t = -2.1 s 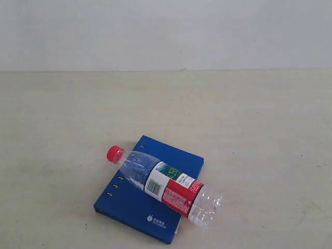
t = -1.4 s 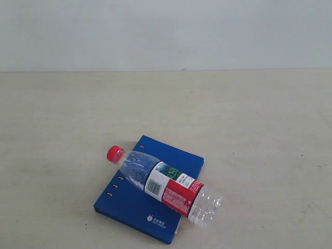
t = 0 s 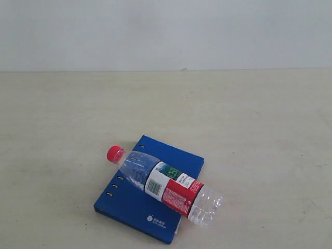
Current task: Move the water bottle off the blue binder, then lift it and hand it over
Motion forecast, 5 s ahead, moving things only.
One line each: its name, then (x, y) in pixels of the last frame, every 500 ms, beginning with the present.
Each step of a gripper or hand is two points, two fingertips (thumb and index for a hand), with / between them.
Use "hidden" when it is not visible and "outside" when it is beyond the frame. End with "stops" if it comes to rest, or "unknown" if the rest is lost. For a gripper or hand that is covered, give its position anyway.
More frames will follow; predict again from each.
clear water bottle with red cap: (167, 186) (167, 186) (167, 186) (167, 186) (168, 180) (168, 171) (169, 162) (211, 108) (246, 67) (249, 76) (245, 74)
robot's right gripper: outside outside (213, 51)/(243, 29) (125, 153)/(147, 128) (105, 174)/(131, 143) (120, 166)/(129, 152) (118, 138)/(126, 123) (160, 53)/(172, 39) (244, 34)/(259, 27) (254, 47)/(269, 43) (244, 48)/(275, 41)

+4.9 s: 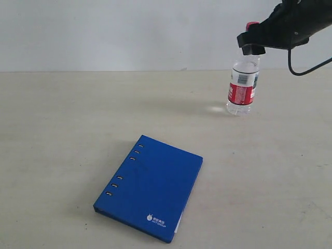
human hand: outside outside outside outside outside (24, 70)/(31, 86) (135, 32)/(148, 53) (132, 43)/(143, 63) (125, 45)/(137, 65) (128, 45)/(139, 65) (127, 42)/(139, 62)
robot's left gripper: outside outside outside outside outside outside (75, 147)/(76, 147) (106, 161)/(107, 161) (111, 170)/(112, 170) stops
robot's right gripper: (245, 50)/(273, 43) (254, 33)/(287, 25) outside/(293, 1) (230, 171)/(230, 171) (218, 171)/(218, 171) (219, 168)/(219, 168) (215, 184)/(223, 183) (200, 191)/(213, 193) (175, 178)/(196, 183) (169, 186)/(195, 190) (157, 178)/(182, 183)

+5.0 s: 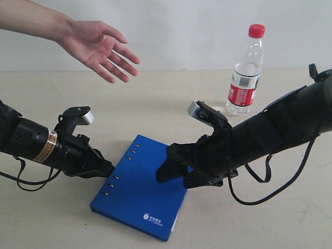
blue ring binder: (146, 187) (145, 186) (146, 186) (145, 186) (139, 181) (149, 181) (153, 176) (157, 159) (156, 158) (156, 149) (143, 143)
human hand: (127, 42)/(139, 62) (127, 39)/(140, 60) (128, 40)/(140, 61) (129, 40)/(141, 62) (128, 39)/(141, 61) (129, 39)/(142, 61) (129, 38)/(143, 60) stops
robot's left gripper: (112, 172)/(114, 172) (112, 172)/(114, 172) (112, 172)/(114, 172) (113, 172)/(114, 173) (108, 170)/(109, 170) (115, 175)/(116, 175) (105, 165)/(117, 168) (113, 157)/(128, 160) (136, 161)/(141, 174) (142, 162)/(145, 168) (128, 153)/(130, 156)
robot's right gripper: (157, 178)/(182, 183) (163, 172)/(189, 178) (171, 174)/(197, 176) (163, 174)/(188, 180) (153, 158)/(177, 163) (148, 163)/(170, 169) (159, 165)/(159, 165) (159, 146)/(159, 146) (155, 145)/(155, 145) (155, 141)/(161, 142) (174, 145)/(215, 139)

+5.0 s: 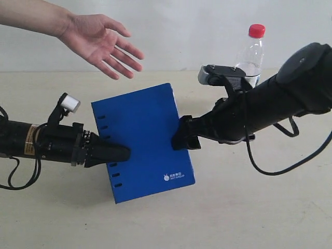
blue ring binder: (143, 143) (140, 134) (128, 133) (121, 75) (114, 70) (116, 66) (109, 58) (107, 63) (108, 66) (113, 65) (108, 58)
human hand: (130, 35)/(143, 57) (129, 35)/(143, 57) (131, 30)/(143, 57) (126, 5)/(138, 30) (122, 33)/(124, 41) (120, 32)/(119, 37) (112, 25)/(111, 30) (111, 30)/(109, 35) (112, 33)/(109, 38) (116, 30)/(114, 36) (111, 17)/(108, 25)
robot's left gripper: (128, 153)/(130, 156) (118, 137)/(121, 140) (108, 122)/(112, 125) (102, 60)/(108, 61) (92, 55)/(99, 54) (91, 49)/(102, 45) (52, 32)/(73, 30) outside outside outside outside
robot's right gripper: (174, 145)/(215, 139) (176, 147)/(220, 145) (217, 152)/(219, 151) (217, 145)/(218, 145) (211, 142)/(211, 142) (210, 142)/(211, 142) (210, 142)/(211, 142) (240, 68)/(241, 68) outside outside outside

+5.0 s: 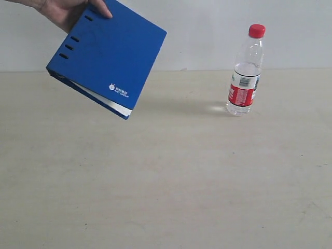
blue ring binder: (108, 58) (103, 54) (107, 57) (107, 58) (108, 58) (113, 63) (110, 63) (114, 61) (113, 62) (115, 63) (116, 62)
human hand: (111, 17)/(108, 25) (104, 15)/(101, 23) (107, 19)/(105, 26) (107, 20)/(105, 27) (108, 20)/(106, 27) (113, 25)/(110, 33) (109, 26)/(107, 33) (113, 23)/(110, 31) stops

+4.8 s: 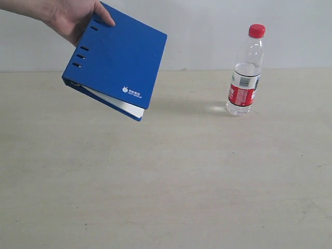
blue ring binder: (116, 62) (117, 63) (117, 65) (116, 70) (113, 83) (113, 88) (114, 90) (116, 91) (120, 92) stops
human hand: (114, 25)/(112, 32) (115, 25)/(112, 33) (115, 28)/(112, 36) (115, 34)/(112, 41) (112, 46)/(110, 53) (113, 51)/(111, 59) (114, 53)/(112, 60) (116, 54)/(113, 61) (120, 55)/(117, 62) stops

